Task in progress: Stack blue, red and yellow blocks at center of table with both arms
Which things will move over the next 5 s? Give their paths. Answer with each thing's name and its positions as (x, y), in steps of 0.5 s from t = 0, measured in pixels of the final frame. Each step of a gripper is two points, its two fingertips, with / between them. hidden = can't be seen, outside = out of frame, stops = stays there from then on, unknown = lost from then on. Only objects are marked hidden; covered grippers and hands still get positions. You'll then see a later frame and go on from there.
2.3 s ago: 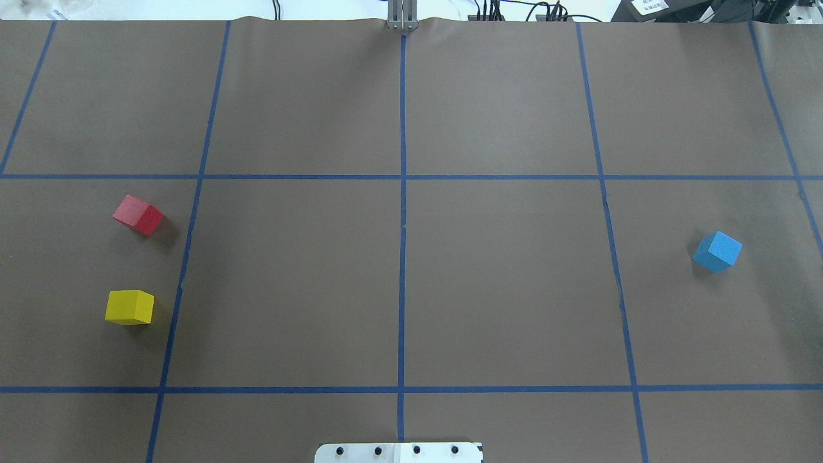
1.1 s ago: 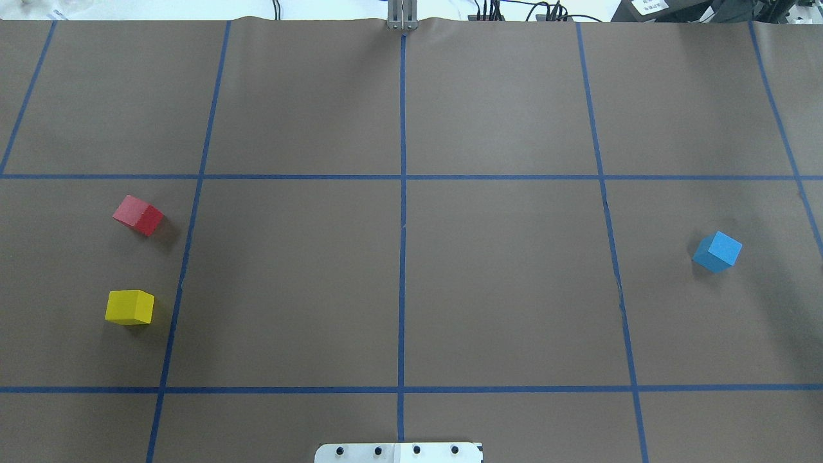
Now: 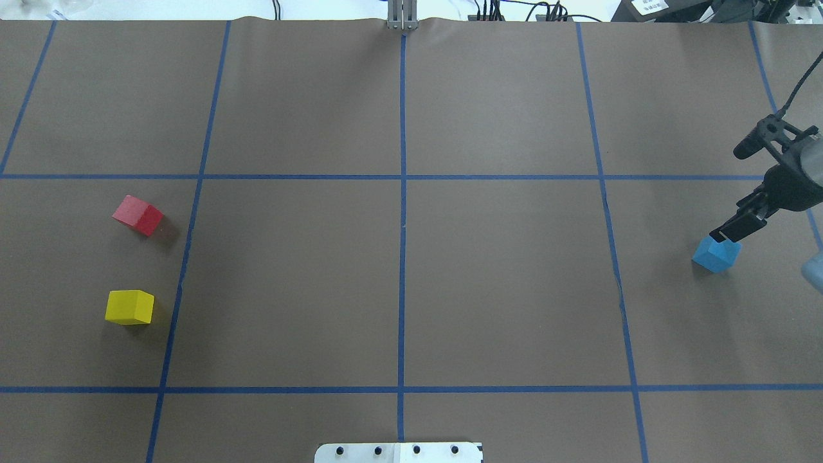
blue block: (718, 252) (718, 252) (717, 253) (716, 253) (716, 240) (658, 187) (532, 170) (447, 180) (423, 195) (404, 207) (401, 211)
robot's right gripper: (715, 237)/(740, 209) (711, 248)/(736, 221) (709, 257)/(735, 230) (700, 261)/(723, 236) (699, 244)/(715, 227) (649, 177)/(671, 163) (504, 161)/(535, 158) (414, 172)/(443, 178) (397, 190)/(425, 195) (391, 199)/(418, 204) (381, 202)/(423, 208)

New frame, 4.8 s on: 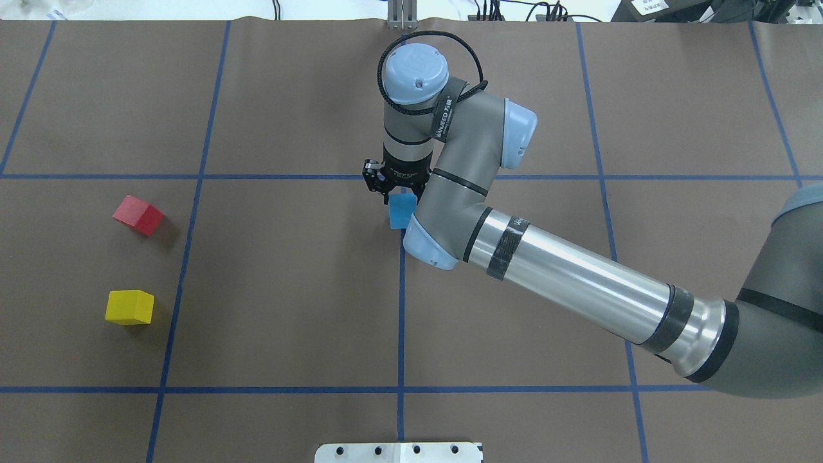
red block: (138, 215) (138, 215) (138, 215) (138, 215) (138, 215) (139, 216) (139, 216) (139, 217) (144, 212) (191, 179) (265, 155)
robot's left gripper: outside outside outside (3, 180)/(51, 200) (75, 205)/(118, 225) (104, 203)/(145, 222) (108, 199)/(149, 217) (118, 203)/(154, 219) (130, 214)/(154, 225) (174, 171)/(202, 180) (262, 149)/(294, 156)
robot's right gripper: (388, 202)/(417, 207) (379, 194)/(425, 200) (412, 143)/(461, 154) (530, 115)/(578, 121) (579, 123)/(627, 125) (582, 127)/(630, 128) (582, 128)/(629, 129) (586, 127)/(633, 129) (594, 123)/(641, 125) (671, 104)/(718, 102) (779, 108)/outside

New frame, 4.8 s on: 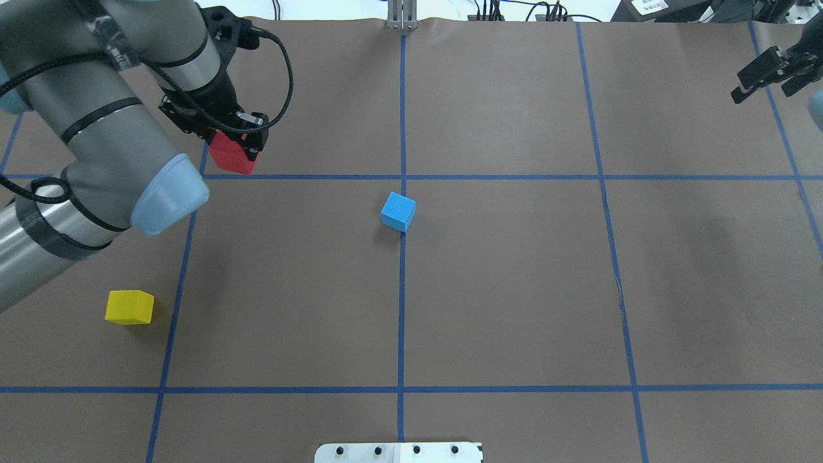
red block: (233, 150) (307, 160) (363, 169) (378, 175) (387, 185) (393, 193) (392, 193) (394, 196) stops
robot's left gripper: (221, 149)/(253, 157) (309, 163)/(341, 168) (354, 167)/(385, 172) (366, 174)/(395, 181) (379, 184)/(406, 192) (382, 190)/(409, 199) (381, 188)/(408, 197) (383, 191)/(409, 200) (385, 195)/(411, 204) (377, 187)/(421, 203) (340, 160)/(392, 176)
robot's right gripper: (734, 101)/(781, 94) outside outside outside outside outside outside outside outside stops

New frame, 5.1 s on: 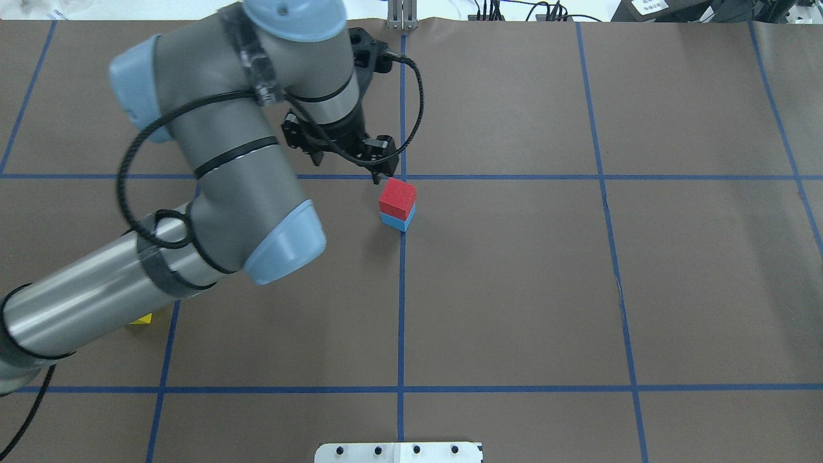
yellow block: (130, 307) (130, 307) (130, 307) (130, 307) (130, 307) (130, 307) (130, 307) (144, 300) (172, 286) (212, 263) (332, 203)
robot's left gripper: (321, 164)/(374, 180) (118, 221)/(174, 234) (84, 258)/(140, 254) (100, 287)/(156, 284) (88, 293)/(143, 296) (98, 298)/(151, 301) (106, 305)/(158, 308) (117, 313)/(158, 317) (125, 319)/(156, 321) (212, 263)/(244, 268) (325, 202)/(356, 210)

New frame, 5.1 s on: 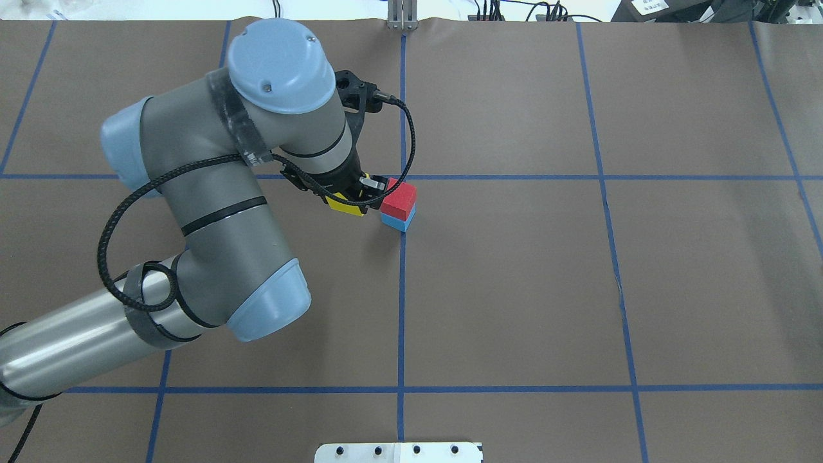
yellow block: (350, 194) (377, 179) (389, 178) (392, 184) (393, 191) stops
robot's left gripper: (332, 198)/(363, 207) (367, 180)/(396, 189) (376, 180)/(405, 189) (376, 189)/(404, 198) (379, 195)/(407, 205) (379, 195)/(407, 205) (375, 189)/(423, 205) (348, 148)/(401, 163) (161, 127)/(215, 142) outside outside

